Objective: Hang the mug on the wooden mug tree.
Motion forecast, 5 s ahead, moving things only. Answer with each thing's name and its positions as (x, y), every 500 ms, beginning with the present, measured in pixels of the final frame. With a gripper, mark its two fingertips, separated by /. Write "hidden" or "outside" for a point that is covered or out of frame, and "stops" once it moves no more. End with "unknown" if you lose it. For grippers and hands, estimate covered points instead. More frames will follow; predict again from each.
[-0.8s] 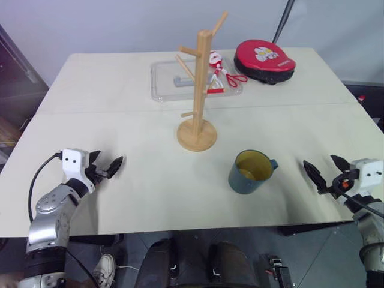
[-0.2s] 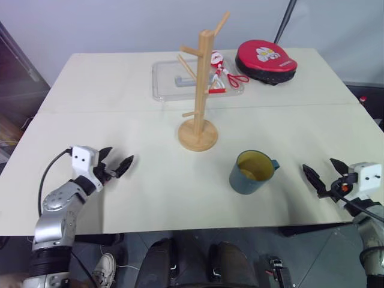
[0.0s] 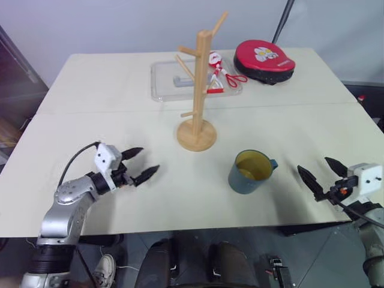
blue mug with yellow interior: (251, 172) (247, 170) (244, 168) (242, 167) (240, 168) (241, 171) (235, 153) (225, 127) (219, 113) (213, 110) (212, 112)
left gripper: (143, 148)/(160, 166) (159, 153)/(171, 176) (168, 156)/(178, 182) (166, 156)/(177, 182) (165, 157)/(175, 183) (164, 156)/(174, 182) (160, 147)/(172, 171) (153, 133)/(168, 157) (149, 126)/(165, 151) (149, 125)/(165, 150) (143, 126)/(161, 148)
right gripper: (298, 166)/(325, 157) (275, 170)/(298, 156) (259, 171)/(281, 156) (255, 170)/(275, 154) (252, 169)/(268, 153) (254, 162)/(261, 155) (250, 138)/(253, 133) (241, 108)/(243, 101) (232, 93)/(234, 87) (223, 90)/(226, 85) (234, 90)/(243, 81)

